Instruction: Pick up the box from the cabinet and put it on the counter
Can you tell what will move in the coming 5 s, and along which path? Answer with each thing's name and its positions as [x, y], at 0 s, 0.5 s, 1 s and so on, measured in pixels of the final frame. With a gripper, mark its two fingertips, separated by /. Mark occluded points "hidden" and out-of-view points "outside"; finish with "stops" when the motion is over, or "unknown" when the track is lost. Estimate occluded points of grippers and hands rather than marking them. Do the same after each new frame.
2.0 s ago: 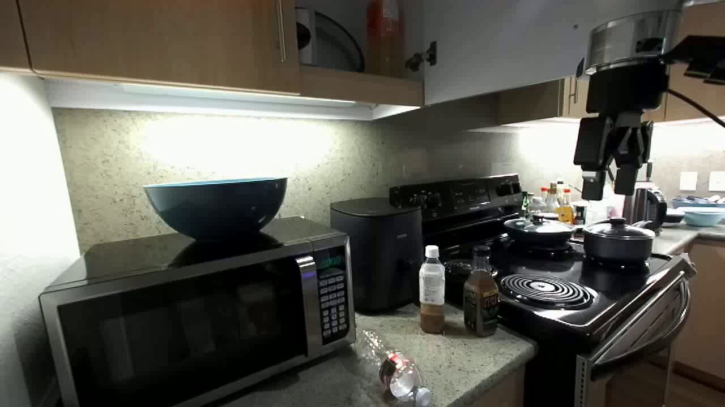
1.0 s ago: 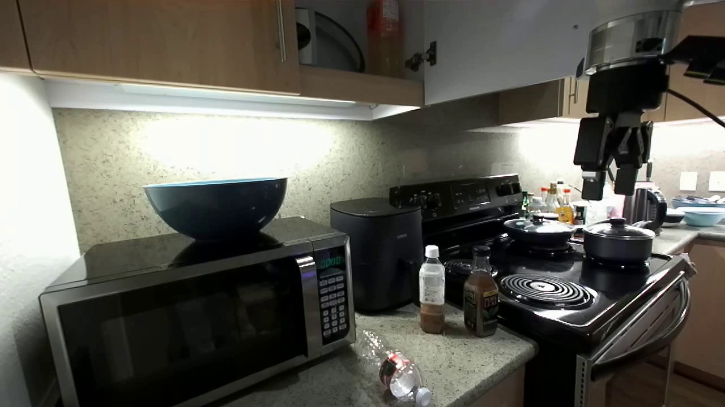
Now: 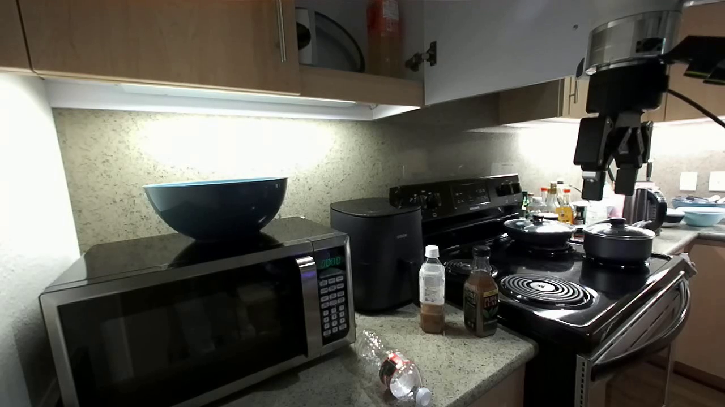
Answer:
gripper: [624, 195]/[593, 200] [616, 186]/[586, 193] [533, 137]/[505, 148] [522, 134]/[495, 145] [453, 90]/[424, 97] [417, 57]/[388, 64] [406, 53]/[375, 58] [364, 44]/[331, 42] [350, 41]/[316, 37] [348, 45]/[315, 43] [347, 45]/[315, 44]

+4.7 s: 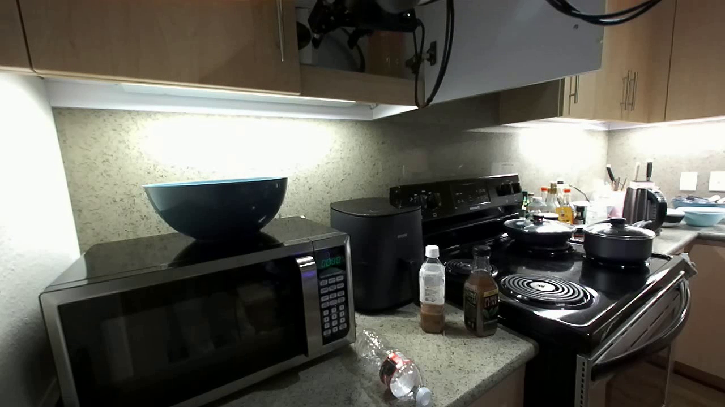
gripper: [349, 46]/[316, 45] [342, 41]/[308, 39] [335, 18]/[298, 13] [344, 31]/[309, 27] [347, 43]/[313, 41] [343, 32]/[307, 26] [345, 46]/[309, 40] [348, 60]/[313, 53] [351, 45]/[317, 37] [376, 55]/[341, 55] [374, 44]/[337, 43]

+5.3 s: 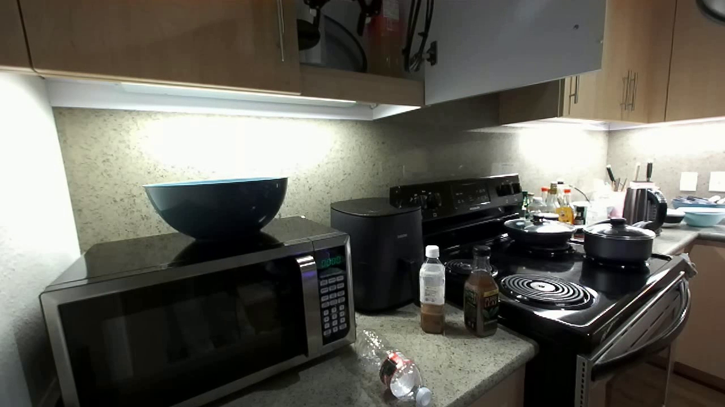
patterned cube tissue box: [296, 40] [296, 40] [296, 39] [299, 38] [302, 32] [314, 14] [341, 10] [377, 29] [405, 42] [412, 54] [404, 123]
gripper: [357, 33]/[317, 29] [347, 36]/[307, 30] [345, 49]/[309, 43] [336, 50]/[317, 47] [330, 42]/[324, 41] [345, 6]/[339, 5] outside outside outside [449, 5]/[441, 4] [435, 95]/[427, 94]

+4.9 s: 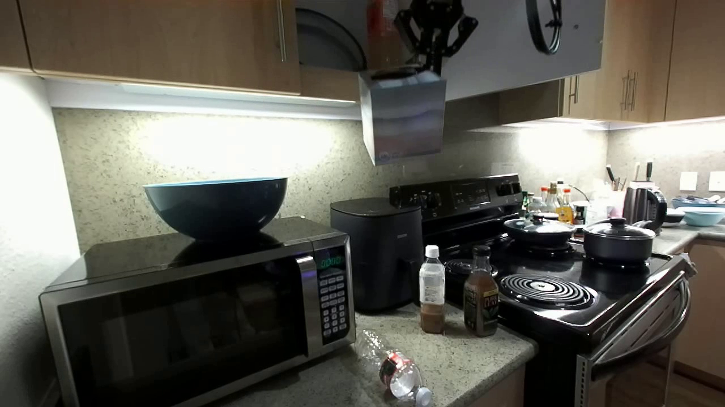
patterned cube tissue box: [402, 116] [418, 168] [422, 203] [426, 237] [426, 248] [436, 290] [440, 314] [436, 322] [439, 330] [446, 335] [446, 335]
gripper: [435, 83]/[427, 82] [449, 140]/[442, 140] [450, 148]/[443, 148] [450, 208]/[443, 209] [449, 213]/[442, 214] [454, 253]/[447, 254] [460, 281]/[454, 282] [452, 287]/[446, 288] [456, 290]/[442, 293] [462, 282]/[430, 287] [449, 257]/[409, 263]

